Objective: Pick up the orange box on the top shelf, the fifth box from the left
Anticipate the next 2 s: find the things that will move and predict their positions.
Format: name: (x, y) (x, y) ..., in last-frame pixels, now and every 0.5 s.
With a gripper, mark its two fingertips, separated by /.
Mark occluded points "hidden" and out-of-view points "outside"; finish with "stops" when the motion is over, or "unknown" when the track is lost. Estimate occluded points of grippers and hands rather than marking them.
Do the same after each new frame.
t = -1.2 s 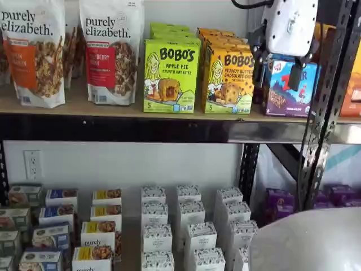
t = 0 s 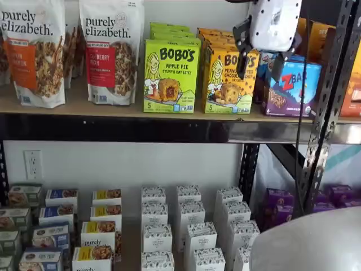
robot gripper: (241, 77)/(275, 80) (231, 65)/(264, 66) (222, 59)/(254, 62) (223, 55)/(254, 59) (226, 59)/(257, 63)

